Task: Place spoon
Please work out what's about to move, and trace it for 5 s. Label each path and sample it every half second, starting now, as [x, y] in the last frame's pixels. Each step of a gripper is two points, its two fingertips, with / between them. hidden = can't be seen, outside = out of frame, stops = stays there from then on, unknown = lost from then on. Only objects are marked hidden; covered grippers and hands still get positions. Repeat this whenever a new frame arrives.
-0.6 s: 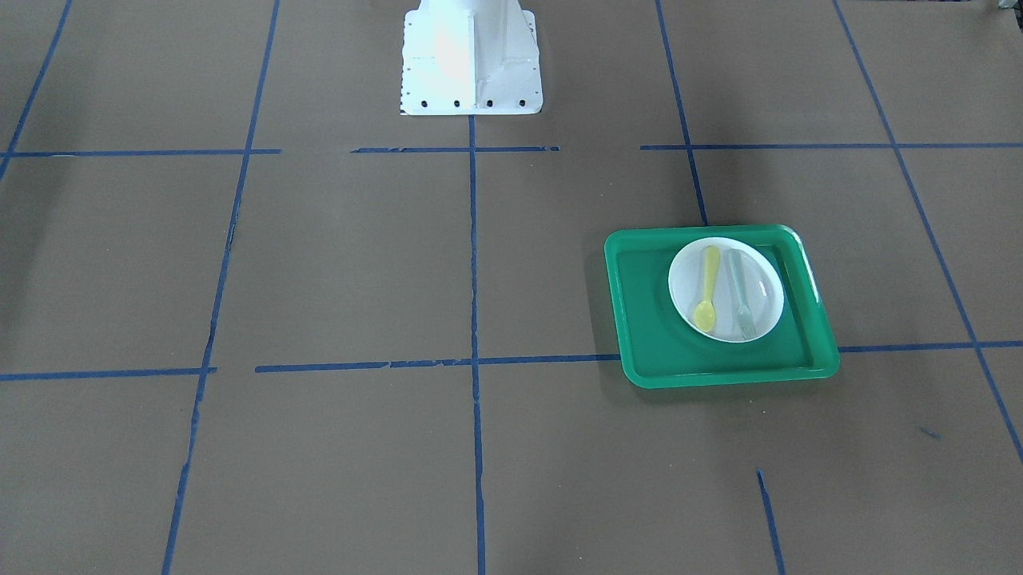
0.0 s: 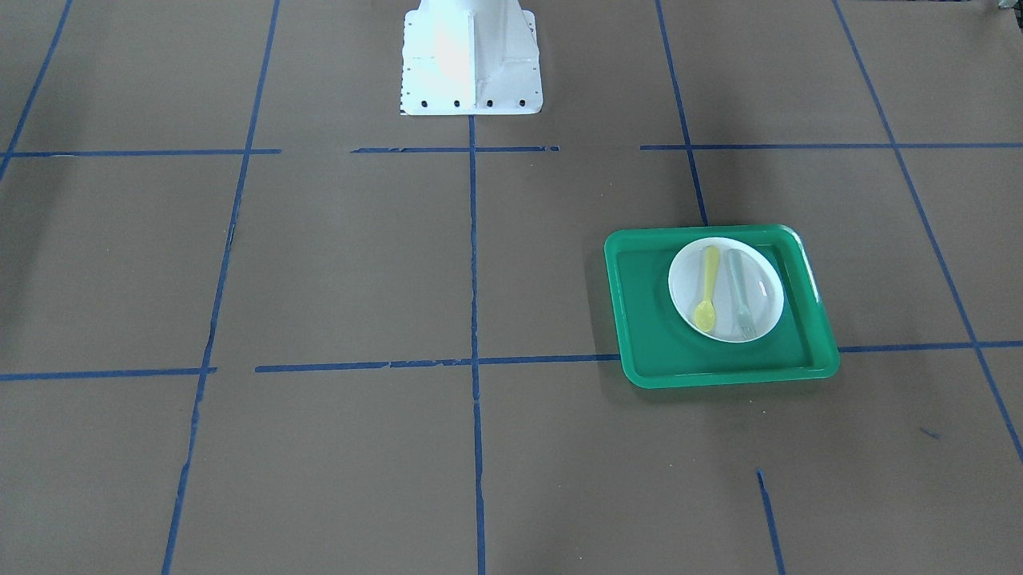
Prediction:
robot's left gripper: outside outside [1007, 260]/[939, 242] [864, 295]/[801, 281] [771, 301]/[716, 287] [735, 301]/[702, 292] [727, 304]/[697, 296] [726, 305]/[699, 298] [719, 304]/[697, 298] [706, 301]/[693, 297] [713, 302]/[703, 299]

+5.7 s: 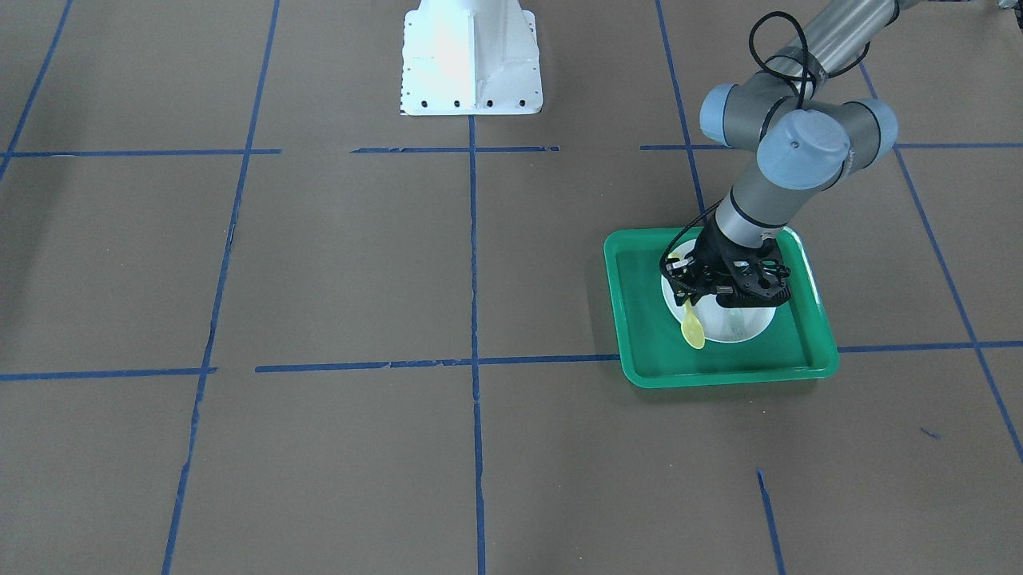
yellow spoon: [686, 305] [667, 306] [648, 308] stops
robot's left gripper: [686, 310]/[677, 310] [655, 311]/[646, 311] [653, 311]/[641, 311] [655, 306]/[634, 307] [713, 308]/[658, 309] [873, 290]/[810, 282] outside/[983, 246] outside outside outside outside

